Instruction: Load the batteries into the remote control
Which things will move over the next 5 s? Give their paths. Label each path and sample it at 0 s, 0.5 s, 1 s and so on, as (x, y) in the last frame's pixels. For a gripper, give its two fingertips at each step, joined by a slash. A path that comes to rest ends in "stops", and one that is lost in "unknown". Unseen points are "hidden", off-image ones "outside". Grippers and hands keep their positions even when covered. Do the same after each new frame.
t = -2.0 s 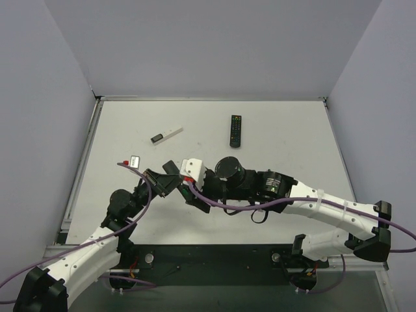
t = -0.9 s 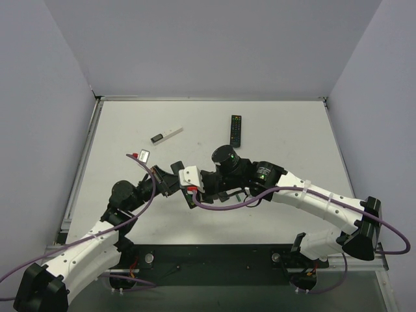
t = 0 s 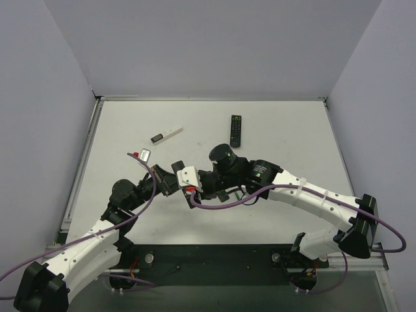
black remote with battery compartment: (187, 185) (184, 183) (183, 182) (182, 182) (180, 182) (179, 180) (179, 180) (178, 182) (175, 186) (174, 190) (174, 190)
green battery: (190, 196) (190, 195) (189, 194) (187, 194) (183, 195) (182, 194) (182, 193) (181, 195) (179, 201) stops
robot's left gripper: (192, 178)/(192, 177) (190, 176)/(190, 176) (187, 174)/(187, 174) (187, 174)/(187, 174) (186, 175)/(186, 174) (187, 174)/(187, 173) (184, 169)/(183, 169) (184, 174)/(184, 173) (179, 178)/(180, 178) (178, 183)/(179, 182) (178, 184)/(179, 183)
robot's right gripper: (185, 197)/(184, 194) (185, 195)/(184, 193) (185, 193)/(185, 190) (182, 198)/(182, 192) (177, 202)/(178, 194) (171, 223)/(170, 214) (184, 232)/(183, 217) (198, 205)/(204, 191) (231, 189)/(242, 187) (239, 201)/(243, 200) (237, 199)/(238, 199)

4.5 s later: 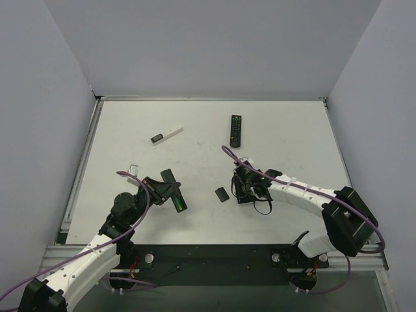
black remote with battery compartment: (174, 190) (174, 190) (174, 189) (173, 187) (172, 184) (171, 183) (171, 183) (170, 183) (170, 183) (172, 185) (176, 189)
green battery: (177, 203) (178, 203) (178, 202) (178, 199) (177, 196) (176, 194) (176, 195) (176, 195) (176, 195) (177, 197) (181, 202)
green battery: hidden hidden hidden (185, 192) (182, 192) (179, 193) (179, 193) (178, 194) (178, 194) (180, 195) (184, 201)
robot's left gripper: (178, 184)/(179, 183) (178, 184)/(179, 183) (178, 184)/(179, 183) (177, 179)/(178, 178) (176, 175)/(176, 174) (175, 174)/(176, 173) (175, 175)/(175, 174) (175, 175)/(175, 174) (175, 176)/(175, 174) (175, 176)/(174, 174) (180, 180)/(179, 179)
robot's right gripper: (239, 201)/(243, 200) (237, 199)/(238, 199) (228, 193)/(228, 193) (193, 189)/(193, 189) (186, 199)/(187, 199) (183, 201)/(184, 200) (183, 201)/(184, 201) (182, 199)/(184, 198) (181, 196)/(183, 195) (177, 196)/(186, 190) (195, 198)/(200, 184)

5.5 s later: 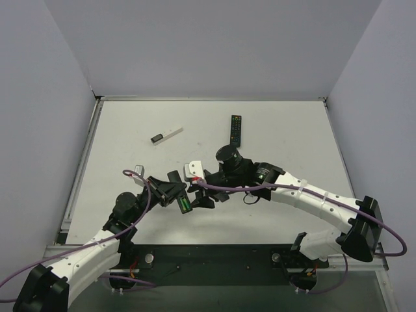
black remote with battery compartment: (180, 192) (180, 191) (180, 191) (180, 191) (180, 191) (180, 191) (179, 191) (178, 192) (177, 191) (176, 190) (170, 188)
green battery: (183, 205) (183, 204) (183, 204) (183, 204) (183, 204) (182, 204) (182, 204) (181, 204) (180, 204) (180, 203) (175, 200)
green battery: (187, 203) (186, 203) (186, 203) (186, 203) (186, 203) (186, 203) (184, 203) (183, 203) (183, 203) (182, 202) (178, 199)
robot's left gripper: (185, 185)/(185, 183) (186, 184)/(186, 182) (186, 184)/(186, 182) (186, 184)/(186, 182) (186, 184)/(186, 182) (186, 185)/(186, 183) (185, 185)/(185, 184) (183, 185)/(183, 183) (183, 185)/(183, 184) (180, 183)/(181, 182) (173, 180)/(174, 179)
robot's right gripper: (189, 204)/(187, 194) (187, 207)/(186, 201) (188, 209)/(186, 203) (188, 211)/(186, 204) (187, 210)/(186, 205) (185, 210)/(184, 206) (185, 208)/(184, 205) (184, 207)/(184, 205) (178, 197)/(178, 197) (189, 188)/(191, 184) (221, 192)/(236, 185)

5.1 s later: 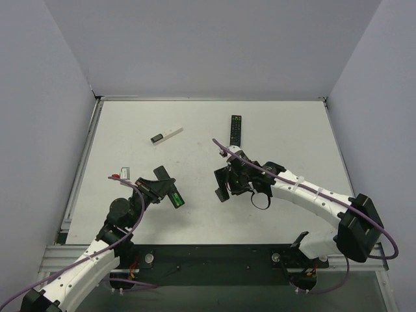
black battery cover: (222, 194) (222, 194) (222, 194) (222, 194) (221, 193) (195, 180) (182, 190) stops
robot's right gripper: (221, 194)/(236, 187) (218, 203)/(229, 199) (218, 200)/(227, 196) (219, 197)/(227, 194) (218, 198)/(222, 196) (195, 185)/(201, 181) (184, 195)/(189, 191) (181, 194)/(186, 190) (182, 197)/(187, 192) stops

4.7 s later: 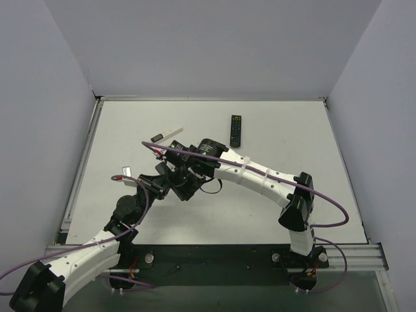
robot's right gripper: (184, 198)/(189, 193) (183, 197)/(187, 192) (182, 197)/(187, 193) (182, 197)/(186, 193) (181, 197)/(187, 193) (181, 198)/(187, 192) (180, 198)/(187, 192) (178, 199)/(187, 191) (177, 192)/(189, 182) (184, 185)/(193, 180) (178, 183)/(184, 180)

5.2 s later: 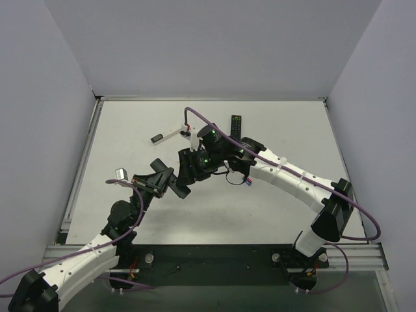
black remote with battery compartment: (170, 178) (170, 178) (170, 179) (170, 179) (170, 180) (170, 181) (171, 182) (175, 186) (179, 188) stops
black battery cover: (182, 190) (182, 191) (181, 191) (181, 192) (181, 192) (181, 193) (182, 194) (185, 198) hidden hidden hidden
robot's left gripper: (172, 169)/(171, 168) (172, 169)/(171, 168) (173, 170)/(172, 169) (173, 170)/(172, 169) (173, 171)/(172, 169) (172, 172)/(172, 171) (174, 173)/(174, 172) (178, 177)/(178, 175) (184, 182)/(184, 180) stops
robot's right gripper: (178, 184)/(183, 182) (178, 187)/(183, 185) (178, 188)/(182, 186) (178, 188)/(182, 187) (177, 186)/(181, 184) (177, 185)/(182, 184) (175, 182)/(183, 178) (187, 189)/(191, 175) (190, 209)/(188, 197) (189, 212)/(186, 201) (188, 212)/(185, 202)

